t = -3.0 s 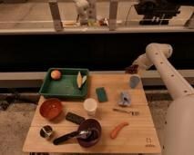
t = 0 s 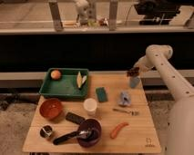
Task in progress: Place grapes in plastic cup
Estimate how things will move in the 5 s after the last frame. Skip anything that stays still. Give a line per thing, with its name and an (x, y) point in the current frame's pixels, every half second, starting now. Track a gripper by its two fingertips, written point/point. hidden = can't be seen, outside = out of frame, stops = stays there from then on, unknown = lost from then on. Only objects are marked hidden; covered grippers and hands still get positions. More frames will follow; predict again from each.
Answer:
dark red grapes: (133, 72) (133, 72) (133, 73) (133, 73) (131, 68) stops
blue plastic cup: (134, 82) (134, 82) (134, 82) (132, 81) (125, 76) (118, 79) (114, 80) (113, 81) (113, 81) (114, 80) (117, 78)
robot gripper: (134, 68)/(137, 74) (134, 68)/(137, 74) (134, 68)/(137, 74) (133, 66)/(139, 76) (131, 62)/(141, 79) stops

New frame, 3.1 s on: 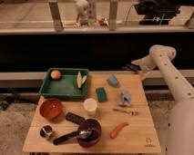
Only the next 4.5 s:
blue plastic cup: (113, 81) (113, 81) (113, 81) (114, 80) (118, 77) (122, 75) (128, 73) (134, 71) hidden hidden

